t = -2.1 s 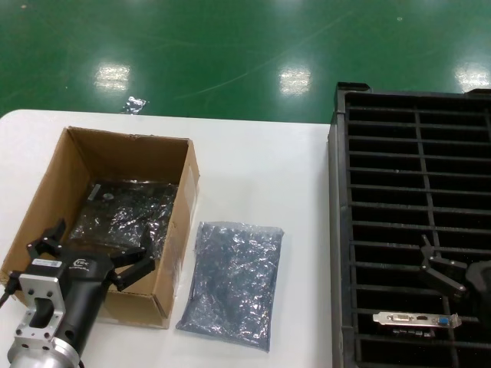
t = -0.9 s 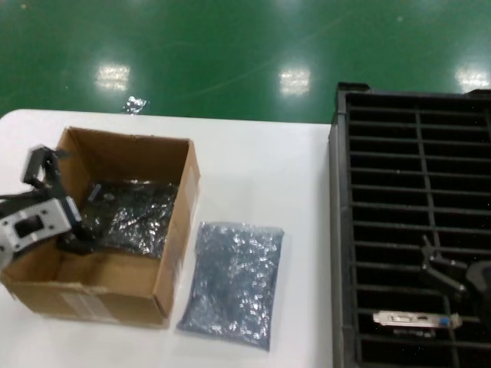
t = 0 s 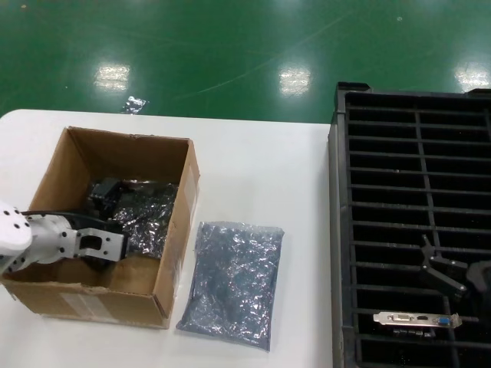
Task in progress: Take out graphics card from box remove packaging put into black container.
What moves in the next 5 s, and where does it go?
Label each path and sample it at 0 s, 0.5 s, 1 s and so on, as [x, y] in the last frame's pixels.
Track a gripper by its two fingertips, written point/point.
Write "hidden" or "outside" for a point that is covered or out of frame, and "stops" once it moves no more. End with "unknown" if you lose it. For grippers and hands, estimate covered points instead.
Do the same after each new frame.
graphics card: [125, 216] [130, 214] [131, 210] [132, 204] [132, 194] [130, 183] [129, 173] [164, 158] [176, 183] [180, 198] [180, 200]
translucent antistatic bag: [126, 217] [131, 215] [132, 211] [132, 205] [131, 195] [128, 182] [124, 169] [172, 160] [184, 186] [186, 200] [186, 202]
robot's left gripper: [129, 192]/[121, 250] [130, 191]/[123, 237] [119, 203]/[114, 225] [114, 200]/[112, 209] [103, 165]/[102, 169] [85, 134]/[85, 138] [118, 142]/[119, 147] [123, 134]/[124, 139] [152, 163]/[153, 169] [152, 176]/[154, 181] [152, 176]/[154, 181]

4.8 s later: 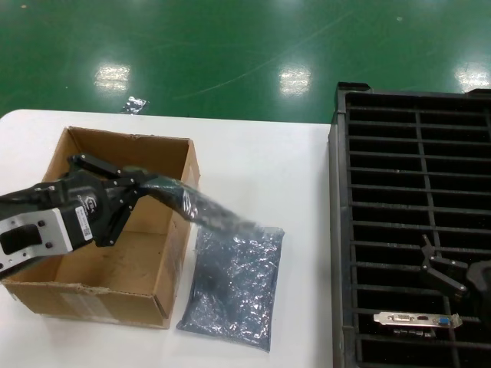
graphics card: [180, 199] [179, 201] [179, 202] [178, 202] [178, 202] [178, 202] [178, 202] [178, 203] [178, 209] [177, 209] [176, 213]
translucent antistatic bag: [186, 202] [185, 203] [185, 204] [184, 205] [184, 205] [184, 205] [184, 205] [182, 204] [176, 205] [176, 205] [174, 209]
robot's right gripper: [426, 238]/outside [408, 215]/[489, 210] [359, 174]/[440, 162] [314, 192]/[371, 169] [255, 223]/[280, 208] [267, 242]/[275, 236] [237, 246]/[241, 243] [229, 235]/[233, 232] [204, 233]/[207, 230] [202, 229]/[205, 225] [195, 241]/[198, 237]

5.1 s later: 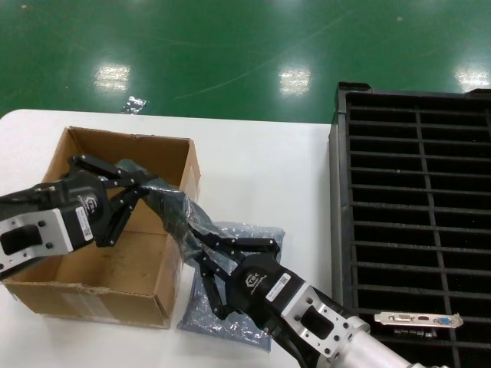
graphics card: [176, 215] [180, 209] [182, 213] [185, 218] [191, 220] [198, 222] [238, 228] [355, 215] [397, 173] [418, 121] [437, 76]
translucent antistatic bag: [173, 210] [180, 210] [180, 212] [182, 214] [185, 210] [188, 206] [200, 198] [209, 181] stops
robot's right gripper: [192, 242]/[197, 236] [184, 238]/[200, 221] [190, 225]/[199, 217] [190, 230]/[198, 222] [199, 224]/[207, 216] [204, 228]/[212, 220] [256, 238]/[265, 229] [377, 229]/[387, 221] [417, 198]/[427, 192] [412, 160]/[423, 154] [466, 84]/[477, 76]

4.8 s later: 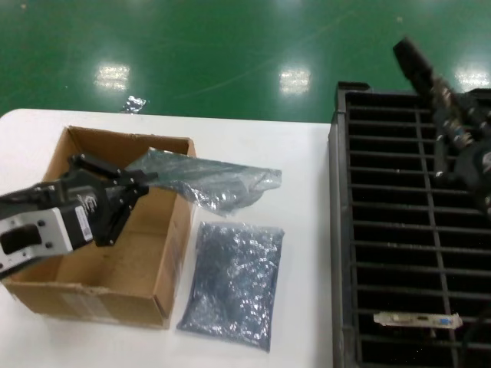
graphics card: [431, 90] [445, 54] [459, 19] [433, 54] [390, 120] [307, 226] [305, 310] [357, 246] [404, 236] [414, 233] [414, 232]
translucent antistatic bag: [209, 180] [209, 180] [209, 180] [209, 180] [209, 180] [196, 191] [209, 180] stops
robot's right gripper: [443, 103]/[455, 97] [466, 66]/[475, 56] [489, 33]/outside [452, 67]/[459, 55] [409, 139]/[414, 127] [330, 242]/[330, 230] [330, 315]/[328, 303] [376, 248]/[378, 237] [418, 236]/[422, 225] [426, 238]/[430, 227] [426, 238]/[430, 227]

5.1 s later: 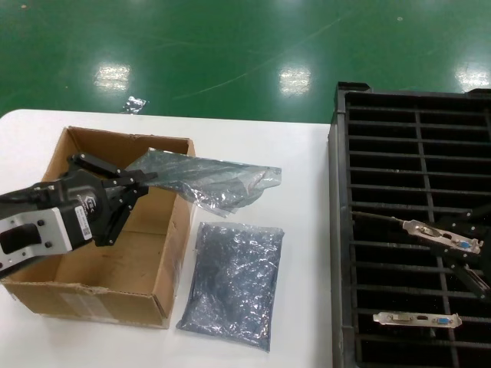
graphics card: [414, 232] [430, 241] [437, 294] [430, 295] [430, 302] [432, 294] [422, 296] [417, 293] [410, 301] stops
robot's right gripper: [426, 238]/[430, 227] [446, 245]/[447, 234] [455, 297]/[454, 285] [445, 298]/[444, 286] [444, 305]/[443, 293] [446, 297]/[445, 285] [432, 299]/[430, 287] [434, 297]/[432, 280] [441, 285]/[438, 243] [455, 239]/[486, 170] [425, 238]/[487, 183]

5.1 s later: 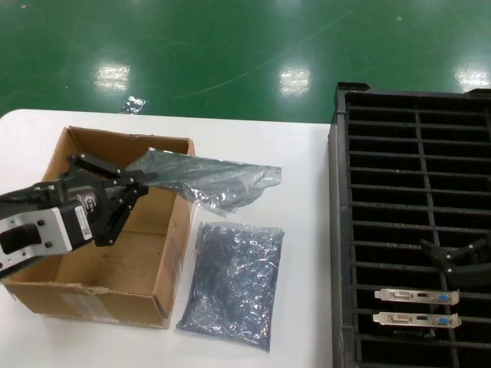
translucent antistatic bag: [209, 180] [261, 205] [282, 271] [289, 241] [283, 273] stops
robot's left gripper: [153, 176]/[155, 181] [234, 227]/[237, 232] [251, 288]/[254, 289] [263, 260]/[268, 261] [227, 228]/[245, 234] [143, 136]/[181, 171] [144, 134]/[204, 182] [139, 140]/[209, 184] [122, 155]/[197, 189] [95, 185]/[174, 204] [70, 222]/[151, 229]
robot's right gripper: [425, 239]/[489, 183] [425, 240]/outside [425, 240]/outside [425, 240]/outside [425, 240]/outside [423, 238]/[489, 181] [407, 223]/[477, 171] [403, 209]/[478, 167] [409, 205]/[489, 174] [420, 214]/outside [430, 233]/outside

